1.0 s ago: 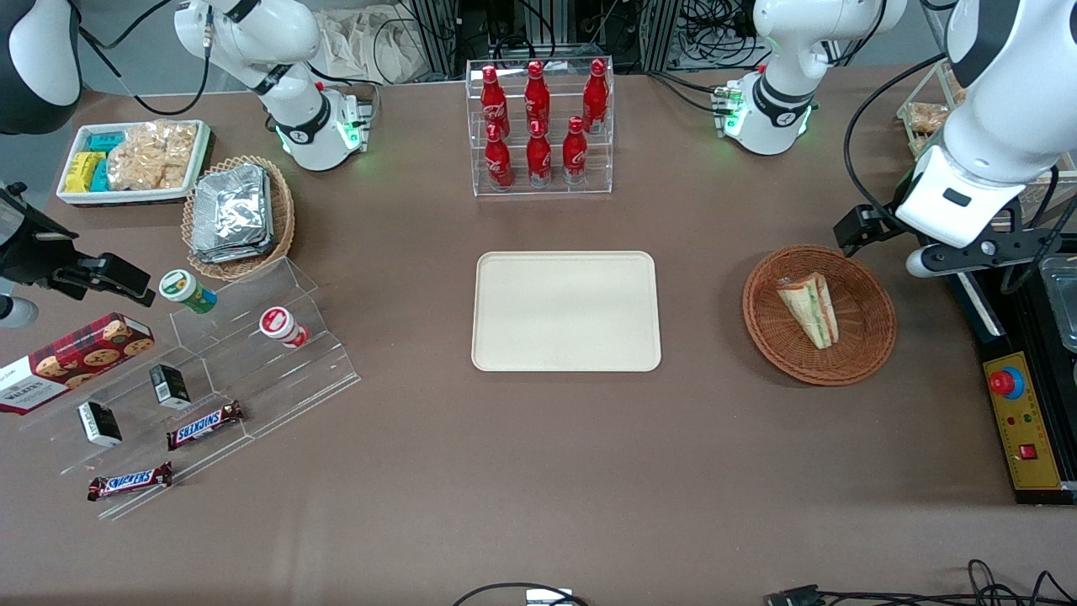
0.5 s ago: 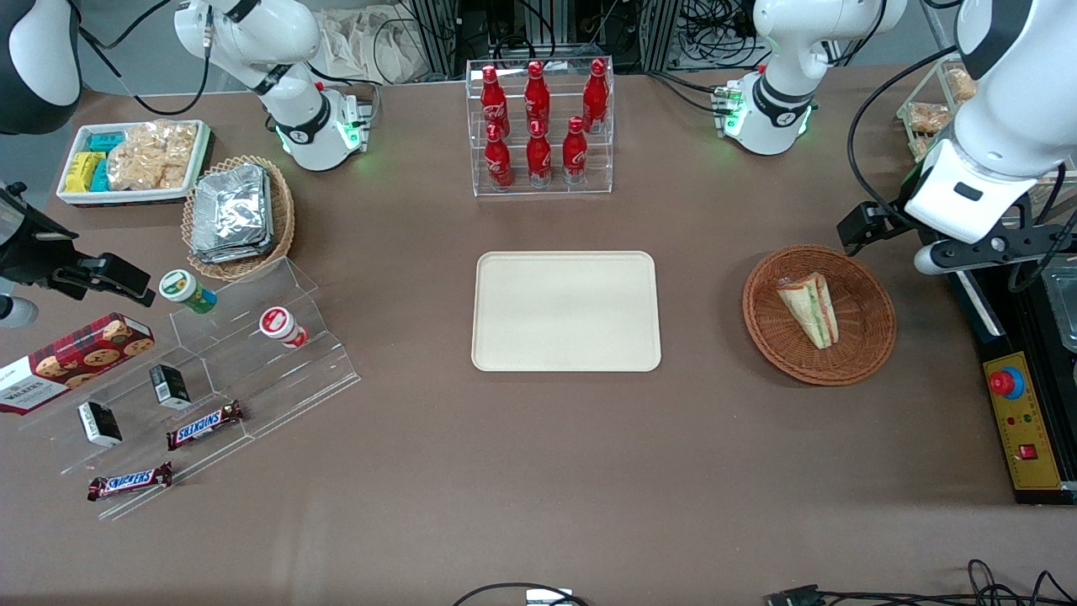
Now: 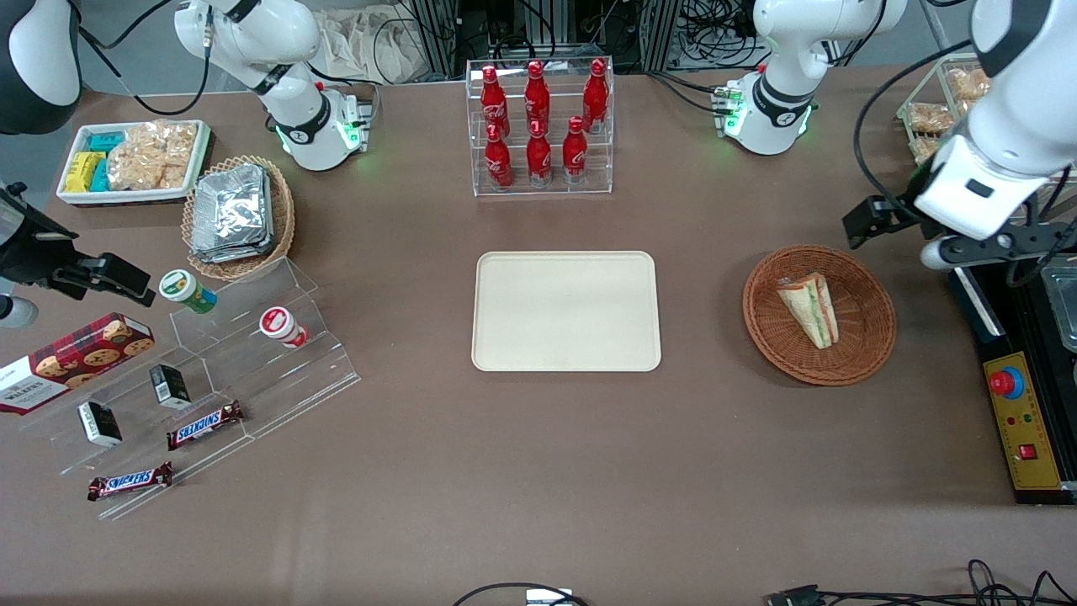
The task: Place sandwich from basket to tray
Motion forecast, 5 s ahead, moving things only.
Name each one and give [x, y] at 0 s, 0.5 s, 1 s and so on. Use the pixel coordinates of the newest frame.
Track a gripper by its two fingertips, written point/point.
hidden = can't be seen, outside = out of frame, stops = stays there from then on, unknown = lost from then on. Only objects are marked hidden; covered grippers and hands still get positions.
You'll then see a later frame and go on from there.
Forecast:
wrapped triangular sandwich: [811, 310] [811, 310] [811, 310] [811, 310] [811, 310] [819, 303] [880, 250] [829, 236] [706, 252] [670, 284] hidden
gripper: [854, 243]/[922, 233] [856, 269]/[911, 257] [817, 287]/[863, 274] [798, 305]/[840, 291] [797, 305]/[832, 293] [809, 301]/[823, 296] [877, 243]/[886, 240] [856, 213]/[867, 211] [690, 220]/[701, 219] [658, 251]/[668, 250] [635, 302]/[643, 302]

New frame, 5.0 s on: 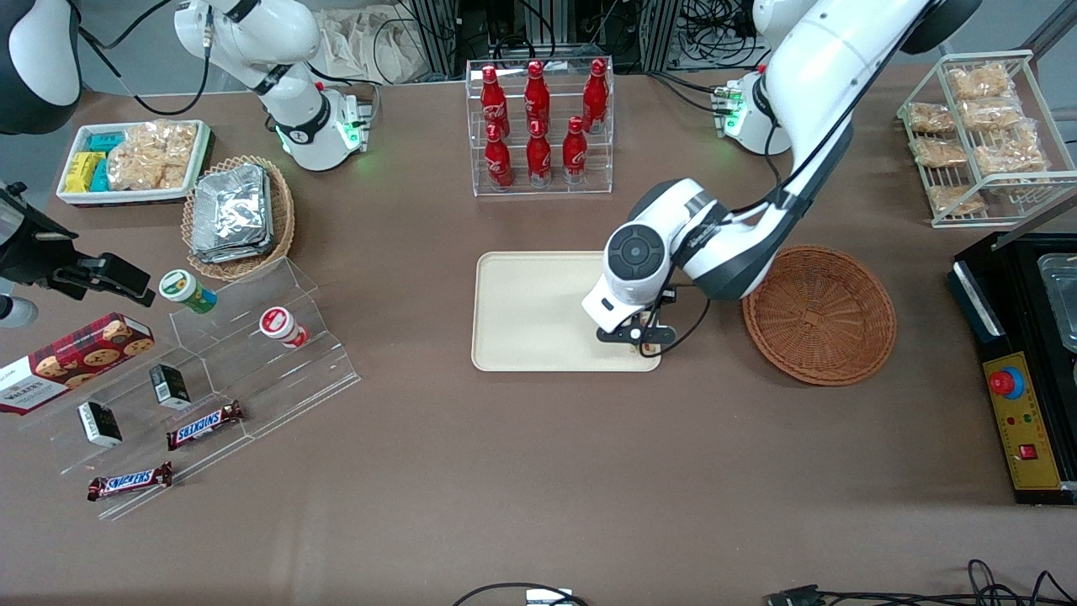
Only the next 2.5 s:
gripper: [634, 303]/[642, 303] [630, 310]/[637, 311] [616, 309]/[650, 311] [634, 300]/[686, 298] [735, 266]/[798, 262] [876, 252]/[947, 247]

